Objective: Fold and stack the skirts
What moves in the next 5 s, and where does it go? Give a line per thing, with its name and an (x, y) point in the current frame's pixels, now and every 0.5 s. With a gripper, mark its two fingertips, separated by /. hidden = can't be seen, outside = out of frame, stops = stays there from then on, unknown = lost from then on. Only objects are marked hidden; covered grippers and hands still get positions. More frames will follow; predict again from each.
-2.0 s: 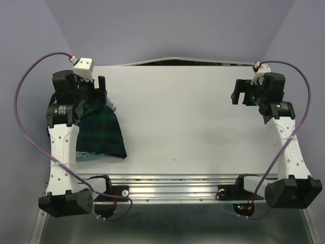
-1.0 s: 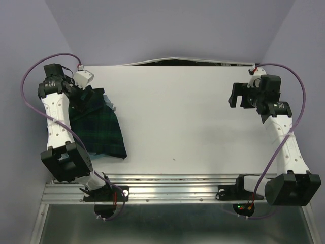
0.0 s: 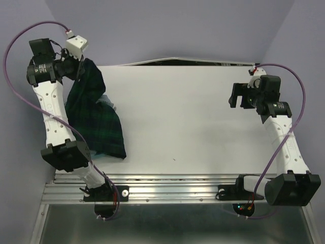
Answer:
green plaid skirt: (92, 117) (109, 108) (126, 113) (129, 116) (131, 117) (138, 117) (171, 116) (176, 120) (175, 120) (175, 120) (176, 118)
robot's left gripper: (85, 70)/(85, 70) (142, 53)/(142, 53) (196, 74)/(196, 74) (173, 62)/(184, 69) (114, 86)/(131, 94) (114, 104)/(130, 109) (139, 110)/(149, 121) (160, 150)/(158, 165) (165, 159)/(161, 171) (158, 162)/(158, 162) (155, 153)/(155, 153)
robot's right gripper: (230, 100)/(247, 99) (226, 100)/(243, 99) (224, 101)/(241, 99) (210, 120)/(219, 122) (174, 126)/(184, 128) (170, 125)/(170, 125) (209, 118)/(209, 119) (213, 133)/(213, 133) (214, 134)/(214, 134) (216, 135)/(218, 135) (217, 129)/(225, 129)

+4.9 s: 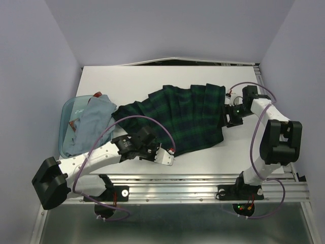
green plaid skirt: (176, 118) (177, 118) (178, 118) (178, 118) (176, 108) (187, 100) (199, 104) (197, 71) (187, 79) (205, 87) (194, 79)
robot's left gripper: (154, 153)/(154, 153) (154, 148)/(154, 148) (153, 139)/(153, 139) (154, 137)/(154, 137) (153, 114)/(153, 114) (145, 82)/(145, 82) (153, 76)/(153, 76) (159, 26)/(159, 26) (161, 75)/(161, 75) (158, 29)/(158, 29) (156, 63)/(156, 63)
robot's right gripper: (217, 127)/(226, 127) (227, 123)/(236, 112) (220, 143)/(223, 130) (216, 141)/(216, 132) (224, 113)/(224, 113) (244, 74)/(244, 74) (245, 62)/(245, 62) (253, 24)/(253, 24) (235, 73)/(235, 73) (256, 13)/(256, 13) (245, 46)/(245, 46)

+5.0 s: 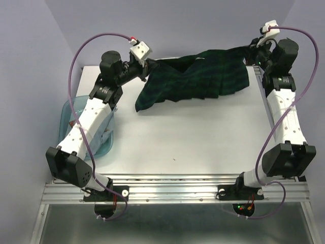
green plaid skirt: (194, 78) (192, 91) (194, 97) (190, 49) (185, 102) (185, 104) (185, 106) (181, 117) (176, 124) (175, 124) (176, 127)
robot's left gripper: (157, 62)/(157, 62) (148, 68)/(148, 68) (158, 62)/(158, 62) (151, 37)/(151, 37) (153, 118)/(153, 120) (151, 110)/(153, 126) (153, 109)/(162, 114) (156, 110)/(166, 113) (163, 95)/(171, 99) (149, 96)/(158, 100) (153, 105)/(160, 107)
robot's right gripper: (245, 46)/(245, 46) (253, 46)/(253, 46) (242, 51)/(242, 51) (243, 34)/(243, 34) (223, 122)/(224, 119) (224, 118)/(231, 105) (217, 102)/(223, 99) (213, 131)/(215, 127) (188, 127)/(190, 122) (189, 116)/(192, 112) (193, 128)/(196, 125)

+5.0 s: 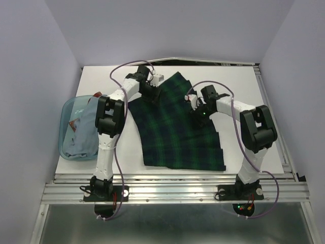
green plaid skirt: (176, 127) (166, 143) (166, 144) (166, 144) (168, 142) (176, 135) (179, 122) (179, 113) (182, 133) (183, 132) (182, 123)
robot's left gripper: (153, 105)/(160, 107) (161, 108)/(166, 111) (159, 93)/(164, 98) (149, 87)/(154, 93) (144, 95)/(149, 101) (147, 99)/(147, 99) (150, 85)/(150, 85) (147, 84)/(147, 84) (149, 133)/(149, 133) (154, 142)/(154, 142) (154, 138)/(155, 141)
robot's right gripper: (193, 128)/(196, 125) (184, 153)/(185, 150) (188, 110)/(194, 102) (193, 104)/(201, 94) (194, 101)/(196, 97) (194, 90)/(194, 90) (199, 72)/(199, 72) (206, 69)/(206, 69) (207, 124)/(207, 124) (207, 139)/(207, 139) (206, 119)/(206, 118)

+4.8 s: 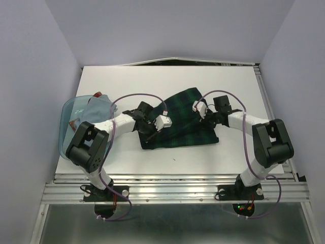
green plaid skirt: (181, 123) (183, 122) (183, 121) (183, 121) (180, 112) (179, 107) stops
robot's left gripper: (154, 141)/(154, 141) (159, 136)/(162, 142) (178, 118)/(182, 127) (180, 126)/(184, 133) (171, 123)/(176, 130) (181, 107)/(187, 111) (185, 108)/(192, 114) (188, 111)/(193, 115) (191, 115)/(191, 115) (194, 115)/(194, 115) (197, 113)/(197, 113)
robot's right gripper: (204, 124)/(204, 124) (211, 108)/(221, 96) (214, 123)/(225, 121) (213, 137)/(220, 139) (213, 106)/(214, 106) (209, 107)/(215, 112) (198, 114)/(201, 119) (197, 116)/(198, 118) stops

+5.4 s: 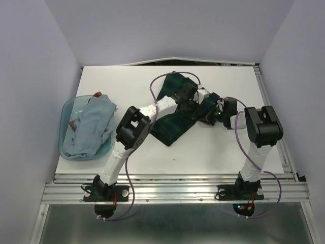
robot's left gripper: (196, 118)/(196, 118) (193, 118)/(196, 120) (197, 108)/(201, 110) (158, 107)/(162, 110) (157, 128)/(158, 129) (163, 132)/(165, 135) (153, 108)/(158, 125) (147, 122)/(146, 137) (159, 122)/(157, 135) (163, 118)/(162, 132) (166, 122)/(165, 126)
robot's right gripper: (196, 118)/(196, 118) (195, 116)/(200, 121) (195, 115)/(200, 122) (194, 115)/(194, 115) (194, 107)/(198, 108) (200, 105)/(206, 107) (169, 115)/(174, 115) (170, 122)/(173, 123) stops

